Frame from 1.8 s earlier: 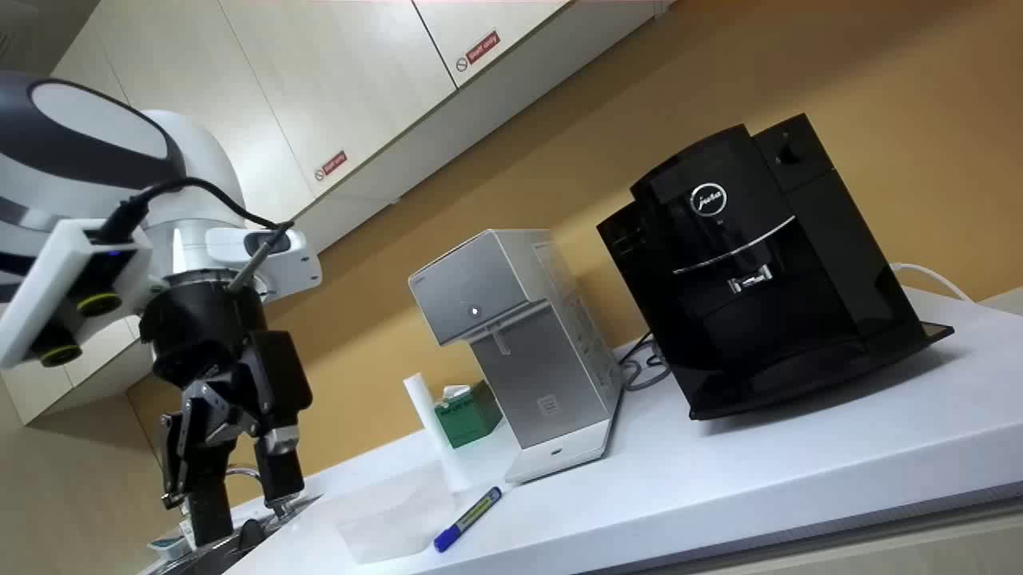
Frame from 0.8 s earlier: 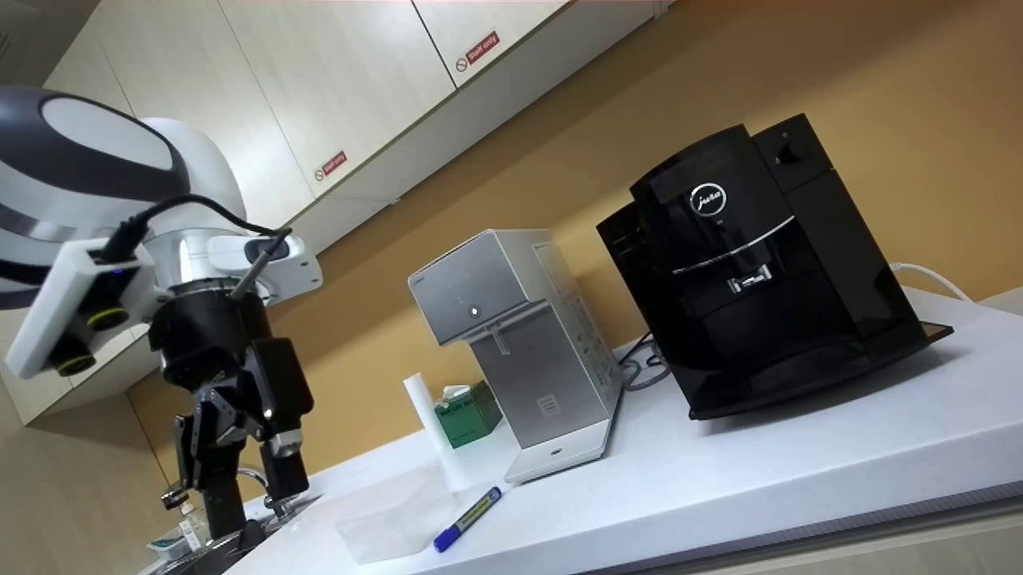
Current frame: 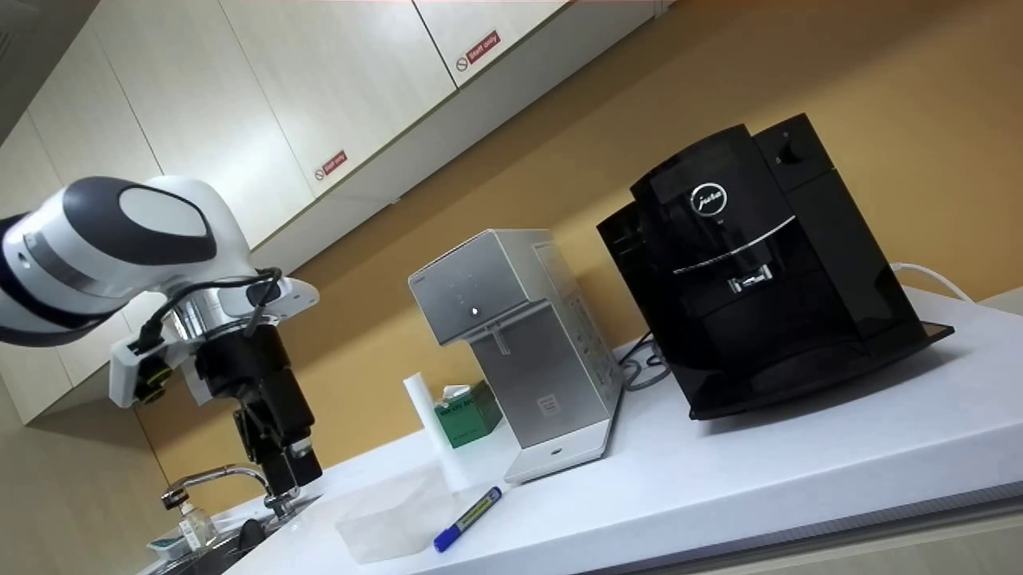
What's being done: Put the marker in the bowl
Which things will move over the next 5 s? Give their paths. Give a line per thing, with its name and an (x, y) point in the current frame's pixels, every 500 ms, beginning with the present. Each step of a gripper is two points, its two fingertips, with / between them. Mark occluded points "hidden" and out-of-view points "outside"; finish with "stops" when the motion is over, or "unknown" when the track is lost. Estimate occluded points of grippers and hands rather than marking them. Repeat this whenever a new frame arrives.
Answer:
gripper: (311, 481)/(285, 491) (359, 457)/(332, 459) (386, 479)/(356, 480) (404, 485)/(371, 488) (436, 508)/(398, 513) (449, 515)/(411, 520) (457, 526)/(417, 531) (463, 519)/(424, 527) (464, 519)/(425, 523) (455, 526)/(412, 525) (478, 498)/(433, 509)

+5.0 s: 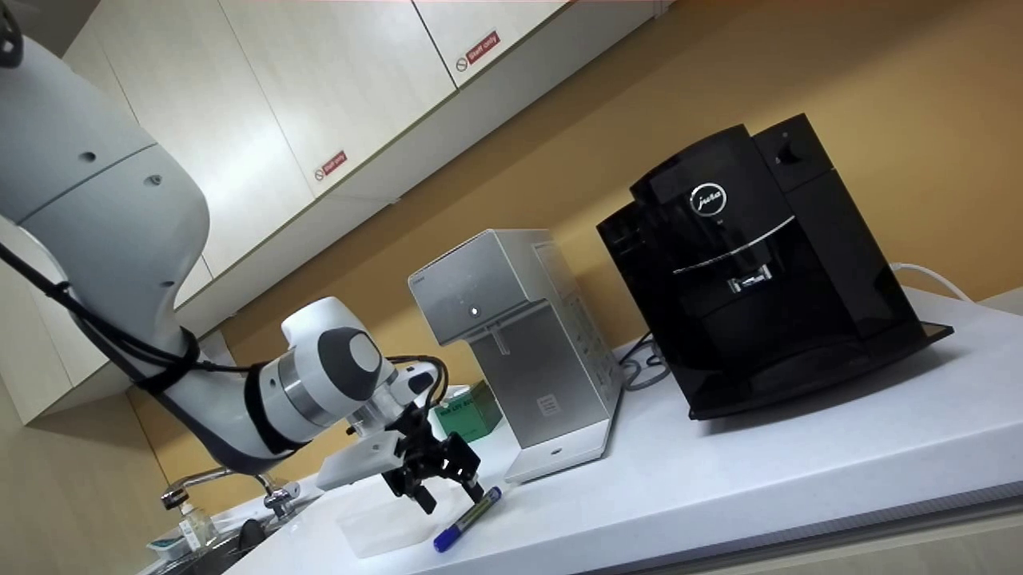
blue marker: (468, 519) (468, 519) (468, 519) (468, 519) (467, 518) (449, 504) (428, 489) (405, 476) (351, 503) (344, 508) (354, 503)
gripper: (478, 498)/(433, 509) (475, 509)/(430, 521) (475, 508)/(431, 524) (473, 520)/(434, 534) (464, 529)/(448, 534) (462, 517)/(453, 520) (458, 465)/(450, 468) (403, 484)/(394, 488) (350, 509)/(338, 513) (339, 510)/(327, 513) (351, 509)/(340, 511)

